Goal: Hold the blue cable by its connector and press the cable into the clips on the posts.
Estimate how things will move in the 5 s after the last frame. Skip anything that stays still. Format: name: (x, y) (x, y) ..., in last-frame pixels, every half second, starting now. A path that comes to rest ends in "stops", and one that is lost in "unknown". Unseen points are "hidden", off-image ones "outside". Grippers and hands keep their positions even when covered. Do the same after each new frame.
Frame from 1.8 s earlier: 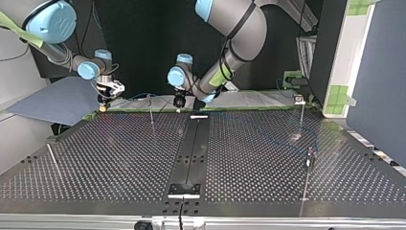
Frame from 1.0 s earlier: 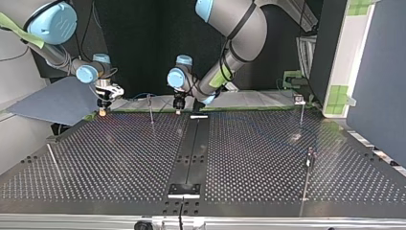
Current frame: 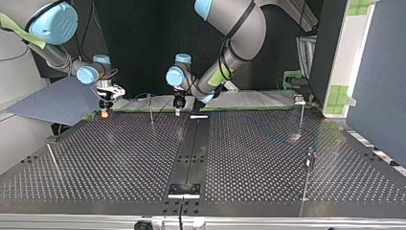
blue cable with connector: (223, 114) (225, 106) (226, 97) (226, 99) (226, 98) (226, 95) stops
robot's left gripper: (179, 112) (178, 108) (171, 101) (164, 88) (155, 84) (152, 87) (152, 86) (155, 85) (158, 84) stops
robot's right gripper: (108, 113) (109, 113) (109, 113) (110, 113) (111, 113) (111, 112) (112, 112) (113, 112) (114, 111) (116, 110) (121, 102)

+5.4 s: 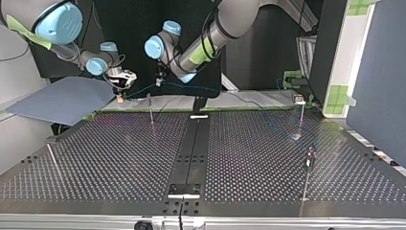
robot's left gripper: (161, 82) (160, 82) (160, 81) (160, 79) (158, 79) (154, 79) (158, 80) (164, 79) (162, 80) (171, 80) (172, 75)

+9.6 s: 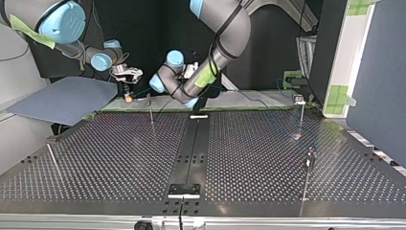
robot's left gripper: (176, 83) (178, 88) (183, 86) (183, 87) (171, 87) (167, 88) (168, 96) (161, 100) (157, 93) (163, 84) (166, 83)
robot's right gripper: (131, 98) (133, 97) (133, 98) (132, 98) (132, 98) (132, 98) (131, 97) (128, 98) (124, 98) (125, 97) (122, 97)

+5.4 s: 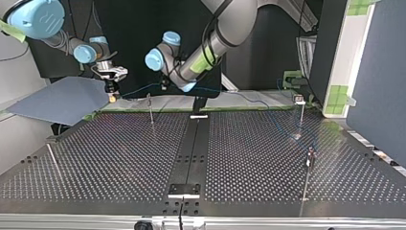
blue cable with connector: (226, 92) (225, 97) (225, 99) (225, 101) (225, 103) (225, 104) (225, 103) (224, 103) (222, 110) (221, 115) (221, 116)
robot's left gripper: (164, 89) (166, 94) (166, 97) (165, 99) (167, 101) (166, 104) (168, 101) (172, 103) (170, 109) (172, 115) (171, 115)
robot's right gripper: (116, 98) (113, 100) (113, 103) (115, 105) (114, 107) (114, 107) (114, 108) (111, 110) (106, 112) (102, 114) (100, 114)

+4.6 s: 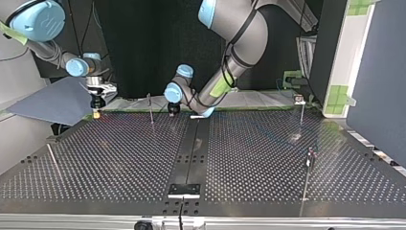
blue cable with connector: (221, 116) (221, 116) (221, 110) (221, 99) stops
robot's left gripper: (172, 115) (171, 115) (169, 109) (162, 107) (159, 99) (153, 94) stops

